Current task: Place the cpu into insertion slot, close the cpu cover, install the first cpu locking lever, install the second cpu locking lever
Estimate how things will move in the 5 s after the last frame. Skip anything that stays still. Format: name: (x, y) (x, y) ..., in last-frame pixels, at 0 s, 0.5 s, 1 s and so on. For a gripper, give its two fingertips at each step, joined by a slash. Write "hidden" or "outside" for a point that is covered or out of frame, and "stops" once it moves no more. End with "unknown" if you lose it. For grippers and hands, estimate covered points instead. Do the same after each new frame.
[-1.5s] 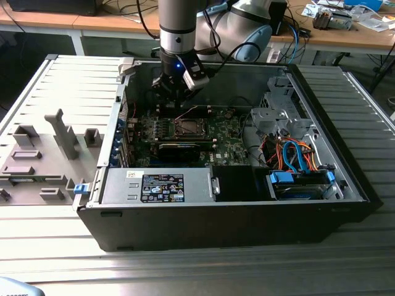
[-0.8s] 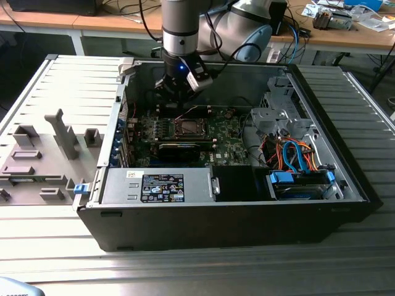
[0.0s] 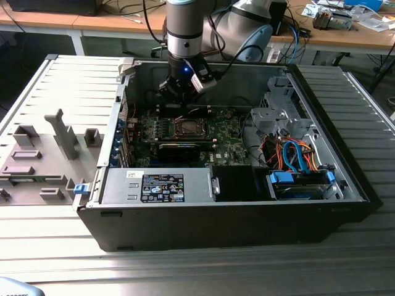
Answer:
gripper: (184, 115)/(184, 115) (187, 117)/(186, 117) (189, 118)/(188, 118) (190, 119)/(190, 119) (191, 120)/(191, 120) (191, 120)/(191, 120) stops

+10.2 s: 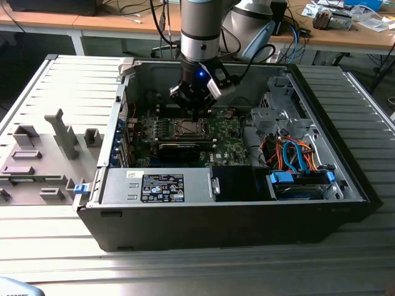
gripper: (196, 122)/(195, 122) (196, 126)/(196, 126) (196, 129)/(196, 129) (196, 126)/(196, 126) (196, 119)/(195, 119) (195, 112)/(195, 112) (195, 108)/(195, 108) (195, 104)/(195, 104) (195, 109)/(195, 109) (196, 115)/(195, 115) (197, 115)/(196, 115)

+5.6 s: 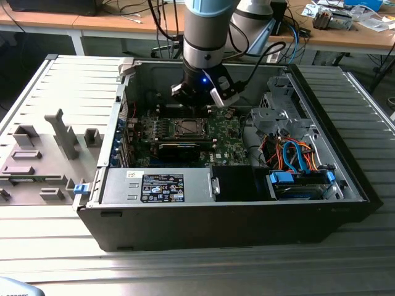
gripper: (197, 116)/(197, 116) (198, 121)/(198, 121) (197, 127)/(197, 127) (191, 130)/(191, 130) (186, 132)/(186, 132) (180, 136)/(179, 136) (176, 139)/(175, 139) stops

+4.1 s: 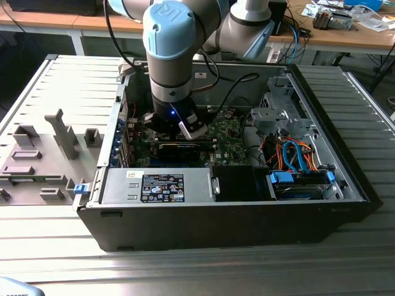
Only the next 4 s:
gripper: (174, 140)/(174, 140) (174, 138)/(174, 138) (174, 138)/(174, 138) (176, 136)/(176, 136) (182, 136)/(181, 136) (186, 135)/(186, 135) (189, 132)/(189, 132) (190, 130)/(190, 130) (191, 126)/(191, 126)

